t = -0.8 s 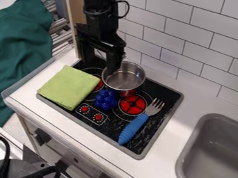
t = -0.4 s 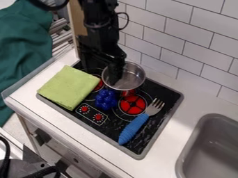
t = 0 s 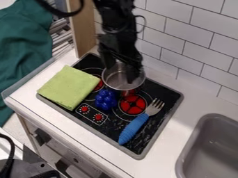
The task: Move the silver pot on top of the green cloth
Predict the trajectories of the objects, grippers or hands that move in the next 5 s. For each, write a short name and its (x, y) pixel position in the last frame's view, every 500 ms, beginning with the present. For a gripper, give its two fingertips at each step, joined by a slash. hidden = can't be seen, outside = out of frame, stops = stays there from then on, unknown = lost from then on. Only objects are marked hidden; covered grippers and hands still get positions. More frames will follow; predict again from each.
silver pot: (123, 77) (123, 77) (123, 78) (123, 76) (125, 66) (114, 50) (82, 64) (72, 73) (61, 82) (59, 84) (61, 82)
robot gripper: (109, 68)/(131, 83) (121, 80)/(142, 94) (129, 88)/(149, 102) (135, 89)/(141, 93) (137, 78)/(142, 82) (130, 60)/(135, 63) (103, 73)/(108, 75) (91, 81)/(96, 83) (79, 89)/(85, 91) (74, 90)/(83, 93) (74, 85)/(88, 90)

